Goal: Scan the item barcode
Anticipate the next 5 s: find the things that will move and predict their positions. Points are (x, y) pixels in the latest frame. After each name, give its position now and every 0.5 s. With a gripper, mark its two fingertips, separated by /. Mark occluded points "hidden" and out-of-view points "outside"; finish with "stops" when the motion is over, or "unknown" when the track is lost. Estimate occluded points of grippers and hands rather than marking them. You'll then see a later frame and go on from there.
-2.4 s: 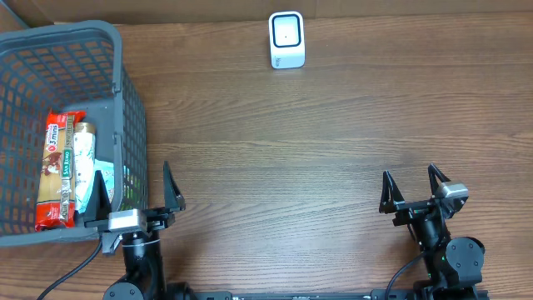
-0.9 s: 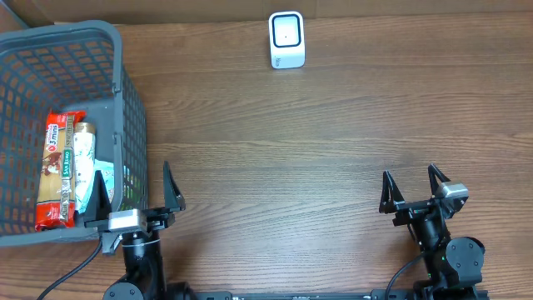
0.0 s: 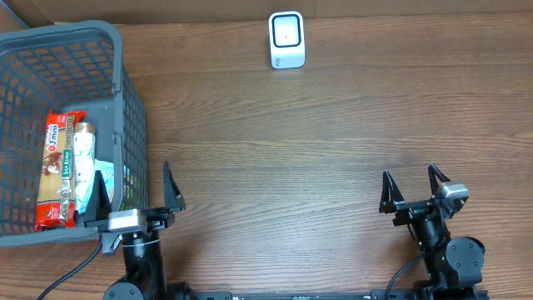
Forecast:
left gripper: (98, 171)/(166, 162) (98, 171)/(166, 162) (98, 171)/(166, 162) (98, 171)/(166, 162) (98, 171)/(166, 162) (98, 171)/(166, 162) (98, 171)/(166, 162) (98, 171)/(166, 162) (100, 170)/(167, 162) (108, 169)/(175, 164) (124, 170)/(190, 173)

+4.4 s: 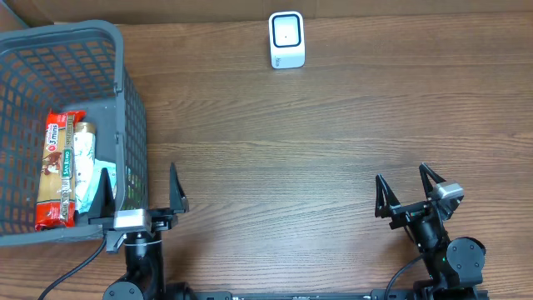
teal wipes packet: (97, 186) (97, 186) (97, 186) hidden hidden hidden hidden hidden (79, 193) stops
left gripper: (105, 168)/(172, 163) (121, 170)/(187, 172) (151, 157)/(205, 157) (188, 141)/(216, 141) (185, 127)/(206, 133) (164, 150)/(174, 172) (155, 143)/(166, 166) (145, 115)/(158, 138) (105, 110)/(120, 133) (56, 114)/(72, 129) (60, 135)/(75, 147)
right gripper: (378, 175)/(422, 163) (380, 177)/(425, 163) (386, 168)/(435, 152) (381, 154)/(431, 138) (360, 150)/(401, 135) (353, 151)/(391, 137) (353, 151)/(391, 137) (353, 150)/(391, 136) (351, 150)/(389, 138) (350, 146)/(387, 134) (350, 145)/(386, 133)

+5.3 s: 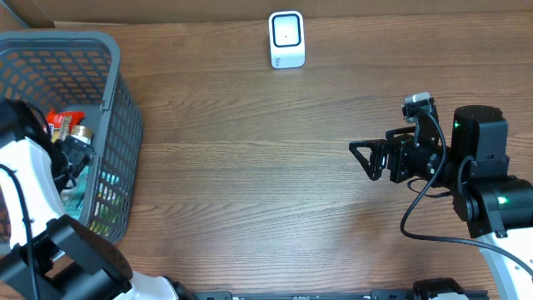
grey plastic basket: (63, 142) (63, 142) (63, 145) (63, 149) stops
teal wipes packet: (79, 193) hidden hidden hidden (63, 73) (206, 116) (263, 141) (264, 153) (264, 164) (265, 171) (262, 170)
left gripper: (70, 151)/(86, 161) (65, 179)/(82, 185) (62, 142)/(77, 151) (59, 104)/(72, 117) (57, 67)/(67, 83) (201, 108)/(205, 124) (259, 131)/(262, 144) (260, 142)/(265, 151) (260, 152)/(266, 159) (260, 159)/(267, 169) (273, 151)/(273, 174)

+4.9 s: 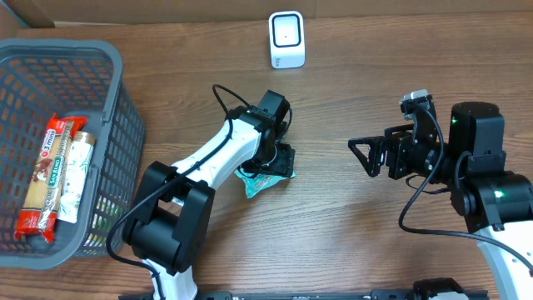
teal wipes packet: (265, 171) (252, 167) stops
white tube with gold cap: (76, 177) (76, 177) (76, 177) (76, 177) (76, 177) (76, 177) (76, 177) (76, 177) (76, 176) (73, 170) (64, 140)
left gripper: (272, 153)/(273, 176) (265, 122)/(263, 148) (209, 43)/(211, 69) (152, 69)/(159, 92) (95, 96)/(106, 116) (67, 123)/(83, 143) (71, 137)/(90, 151) (72, 138)/(92, 148) (77, 141)/(92, 147) (73, 139)/(84, 142) (47, 109)/(62, 110)

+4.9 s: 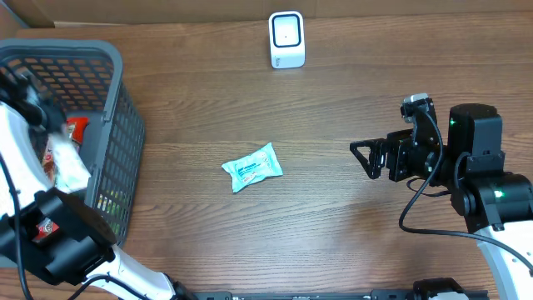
teal wipes packet: (252, 167) (252, 167) (252, 167) (252, 167) (267, 166) (290, 165) stops
white tube with gold cap: (63, 150) (68, 98) (103, 81) (179, 132) (236, 164) (254, 166) stops
left gripper: (47, 118)/(62, 119) (48, 70)/(65, 75) (84, 54)/(102, 64) (172, 105)/(186, 111) (235, 138)/(247, 141) (244, 114)/(252, 125) (197, 37)/(198, 67) (40, 67)/(57, 90) (64, 100)/(80, 122) (62, 123)/(83, 138) (61, 146)/(86, 153)

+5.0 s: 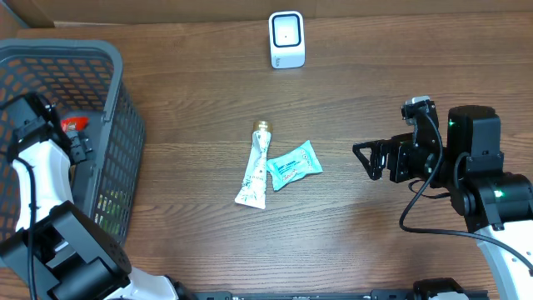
spaghetti pack with red ends: (56, 180) (57, 179) (58, 177) (62, 173) (69, 166) (76, 160) (79, 129) (62, 97) (66, 77) (155, 115) (218, 149)
left gripper: (61, 146)/(86, 153) (62, 151)/(87, 157) (64, 152)/(87, 156) (65, 147)/(86, 149) (66, 141)/(85, 140) (67, 136)/(83, 131) (62, 112)/(77, 106) (42, 81)/(57, 73) (41, 67)/(54, 52) (142, 91)/(159, 86) (213, 117)/(232, 120)

